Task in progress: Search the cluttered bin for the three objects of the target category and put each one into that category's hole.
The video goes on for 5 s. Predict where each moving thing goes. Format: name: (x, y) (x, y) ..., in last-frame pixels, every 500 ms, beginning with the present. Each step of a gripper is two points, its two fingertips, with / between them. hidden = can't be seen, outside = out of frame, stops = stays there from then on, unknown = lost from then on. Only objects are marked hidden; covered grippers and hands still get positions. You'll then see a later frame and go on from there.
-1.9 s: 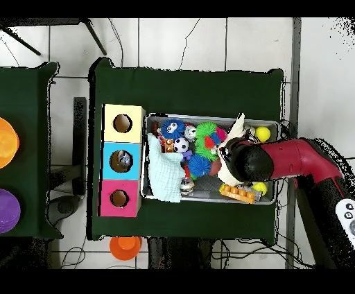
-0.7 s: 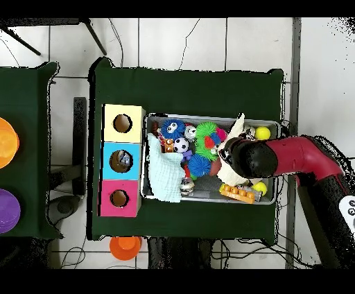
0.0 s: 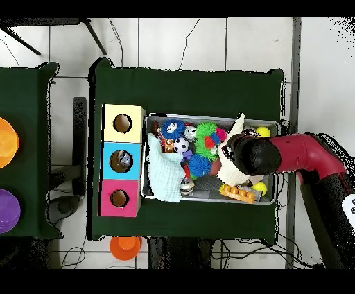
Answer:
cream cloth: (237, 156) (237, 156) (237, 156) (237, 156) (237, 156) (237, 156) (238, 157) (238, 158) (238, 158) (244, 163) (255, 174)
gripper: (230, 144)/(239, 137) (230, 143)/(239, 135) (225, 144)/(233, 136) (224, 155)/(231, 147) (227, 159)/(233, 150) (231, 160)/(237, 152) (235, 161)/(241, 153) (236, 158)/(237, 157) (236, 158)/(237, 157) (242, 162)/(242, 162) (263, 176)/(263, 176)

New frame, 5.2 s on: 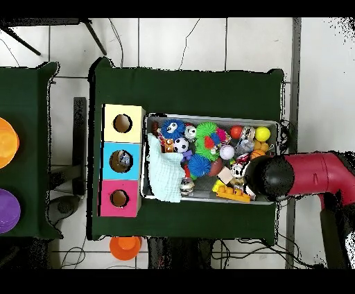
cream cloth: (260, 179) (251, 178) (228, 166) (217, 157) (212, 156) stops
gripper: (266, 178)/(266, 178) (258, 177)/(258, 177) (234, 162)/(234, 162) (221, 151)/(222, 151) (212, 156)/(221, 148) (211, 159)/(221, 151) (228, 166)/(236, 157) (243, 177)/(249, 166) (253, 169)/(255, 157) (255, 149)/(255, 137) (248, 128)/(249, 115)

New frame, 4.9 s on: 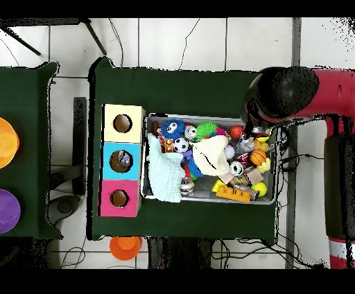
gripper: (250, 132)/(250, 119) (246, 116)/(246, 104) (245, 104)/(246, 92) (244, 104)/(244, 92) (243, 106)/(243, 93) (251, 100)/(252, 88) (262, 102)/(264, 90) (260, 109)/(261, 98) (257, 109)/(258, 98) (252, 112)/(253, 100) (249, 113)/(250, 102)

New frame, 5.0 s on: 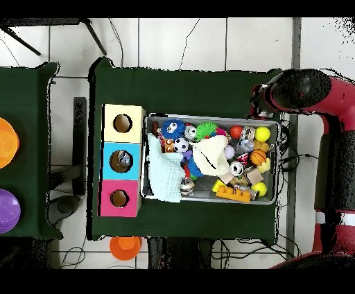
gripper: (249, 113)/(250, 102) (244, 116)/(245, 105) (244, 119)/(244, 108) (247, 122)/(247, 111) (246, 125)/(247, 114) (246, 129)/(246, 119) (246, 134)/(247, 124) (245, 137)/(245, 127) (244, 140)/(244, 130) (247, 140)/(247, 130) (250, 141)/(250, 131)

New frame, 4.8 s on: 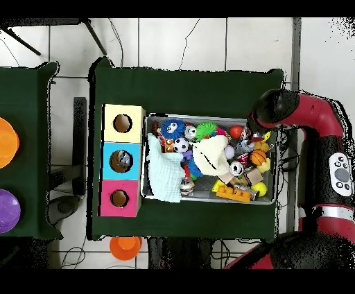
gripper: (248, 140)/(248, 131) (251, 141)/(251, 132) (251, 145)/(251, 135) (251, 146)/(250, 137) (249, 142)/(249, 142) (247, 144)/(247, 144) (252, 151)/(252, 151) (272, 160)/(272, 160) (274, 153)/(274, 153) (265, 136)/(265, 136) (254, 134)/(254, 134)

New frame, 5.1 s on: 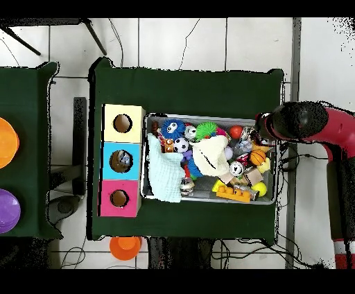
gripper: (250, 135)/(250, 133) (247, 139)/(247, 128) (245, 140)/(245, 129) (244, 140)/(244, 129) (243, 138)/(243, 127) (242, 138)/(242, 127) (242, 140)/(242, 129) (243, 142)/(243, 132) (244, 142)/(243, 132) (241, 143)/(241, 133) (241, 145)/(240, 135)

